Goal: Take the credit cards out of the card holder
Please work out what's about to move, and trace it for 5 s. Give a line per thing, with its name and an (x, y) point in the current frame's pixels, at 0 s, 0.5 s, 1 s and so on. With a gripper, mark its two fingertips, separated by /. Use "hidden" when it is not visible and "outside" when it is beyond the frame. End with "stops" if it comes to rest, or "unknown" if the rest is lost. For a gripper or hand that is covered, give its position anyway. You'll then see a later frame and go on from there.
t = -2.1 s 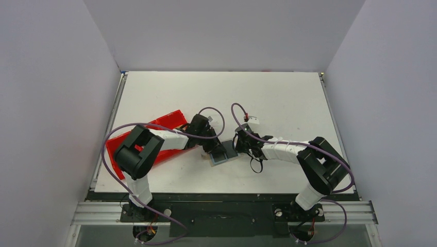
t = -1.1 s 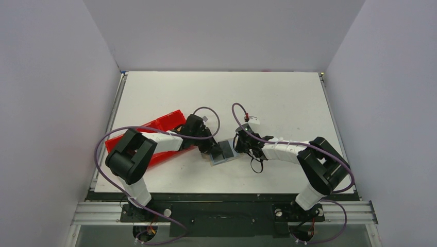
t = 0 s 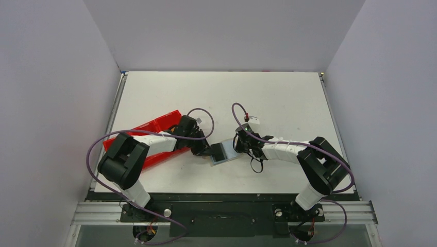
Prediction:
tan card holder with blue sleeves: (225, 151) (225, 151) (225, 151) (235, 151) (240, 151) stops
black credit card: (218, 152) (219, 153) (216, 152) (216, 147) (216, 132) (218, 124) (218, 122) (212, 125) (210, 128) (183, 135) (127, 153)
black credit card with chip: (218, 154) (218, 154) (218, 154) (228, 152) (233, 151) stops
robot's left gripper: (214, 153)/(214, 153) (215, 154)/(216, 154) (212, 153)/(213, 153) (210, 150)/(211, 150) (212, 133)/(212, 133) (213, 126)/(214, 126) (212, 128)/(213, 126) (213, 123)/(213, 121) (213, 124)/(213, 123) (184, 130)/(185, 130) (125, 148)/(126, 147)
robot's right gripper: (238, 147)/(239, 147) (238, 146)/(239, 147) (238, 146)/(240, 147) (244, 146)/(257, 149) (224, 134)/(236, 135) (218, 129)/(219, 130) (217, 127)/(217, 128) (211, 131)/(211, 131) (209, 132)/(212, 135) (221, 131)/(232, 134) (227, 138)/(240, 140)

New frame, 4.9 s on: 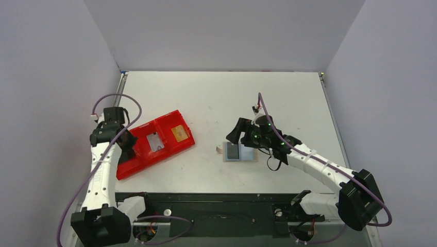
robot's left gripper: (131, 146)/(132, 146) (112, 152)/(113, 152) (112, 158)/(113, 157) (112, 157)/(118, 152) (119, 149)/(128, 143) (162, 132)/(172, 127) (200, 132)/(210, 130) (214, 137)/(223, 136) (225, 143)/(228, 142) (227, 146)/(228, 146) (226, 149)/(227, 149)
robot's right gripper: (227, 137)/(240, 139) (226, 140)/(239, 142) (224, 141)/(237, 142) (224, 140)/(237, 141) (223, 140)/(237, 141) (222, 142)/(237, 143) (226, 141)/(239, 146) (229, 143)/(241, 149) (232, 144)/(242, 149) (236, 147)/(240, 149) (234, 147)/(237, 149)

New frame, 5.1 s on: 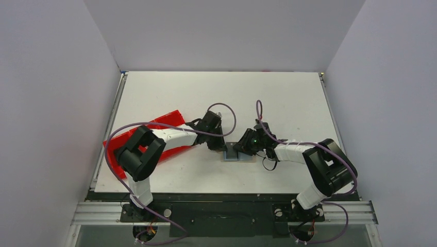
black credit card with chip: (232, 151) (231, 150) (231, 149) (231, 149) (230, 149) (230, 149) (229, 149) (231, 149) (234, 150) (237, 150) (242, 151)
robot's right gripper: (233, 147)/(237, 149) (233, 146)/(236, 148) (234, 146)/(235, 147) (235, 146)/(236, 147) (236, 146)/(236, 147) (235, 145)/(236, 147) (235, 146)/(235, 147) (237, 146)/(237, 147) (240, 148)/(241, 148) (243, 148)/(244, 148) (248, 148)/(248, 148)

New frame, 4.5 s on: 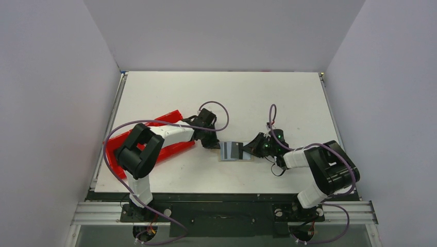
black credit card with chip: (237, 150) (242, 150) (246, 150) (246, 145) (244, 137) (237, 130) (232, 127) (225, 127) (216, 130) (170, 136) (132, 151)
robot's left gripper: (218, 148)/(219, 147) (218, 147)/(219, 147) (218, 147)/(219, 147) (215, 144)/(220, 143) (218, 126)/(224, 123) (223, 125)/(227, 122) (227, 124)/(230, 121) (230, 123)/(231, 122) (223, 129)/(223, 129) (172, 128)/(172, 127) (132, 146)/(133, 145)
robot's right gripper: (243, 148)/(243, 148) (247, 148)/(248, 148) (253, 147)/(253, 148) (253, 142)/(254, 143) (249, 133)/(250, 134) (243, 123)/(243, 124) (237, 122)/(237, 122) (235, 122)/(237, 126) (241, 122)/(252, 128) (241, 131)/(254, 137) (237, 132)/(250, 137)

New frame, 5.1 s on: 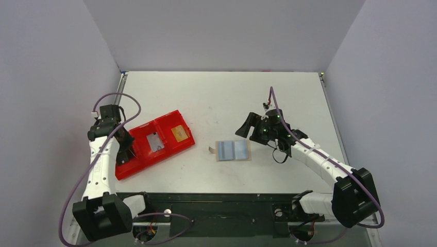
robot's left gripper: (127, 147)/(128, 147) (116, 149)/(117, 148) (118, 151)/(119, 151) (114, 153)/(122, 149) (128, 143)/(139, 138) (166, 134)/(178, 130) (182, 132)/(194, 129) (182, 133)/(194, 130) stops
robot's right gripper: (236, 133)/(249, 138) (235, 135)/(248, 139) (235, 135)/(248, 139) (233, 136)/(246, 140) (233, 136)/(246, 140) (234, 134)/(248, 138) (230, 134)/(246, 136) (223, 139)/(239, 138) (221, 148)/(235, 146) (222, 150)/(232, 149) (226, 148)/(230, 147)

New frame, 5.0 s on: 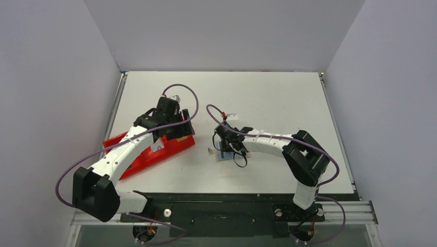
robot's left gripper: (182, 136)/(194, 133) (193, 140)/(201, 138) (214, 145)/(215, 145) (220, 144)/(221, 144) (222, 144)/(223, 144) (230, 145)/(231, 145) (233, 148)/(234, 148) (212, 143)/(213, 143) (212, 147)/(213, 147) (213, 150)/(214, 150) (218, 150)/(218, 149)
robot's right gripper: (225, 148)/(230, 148) (227, 147)/(228, 147) (223, 149)/(224, 149) (223, 149)/(224, 150) (224, 147)/(231, 149) (236, 140)/(244, 142) (240, 141)/(249, 143) (226, 143)/(233, 145) (221, 147)/(226, 148) stops

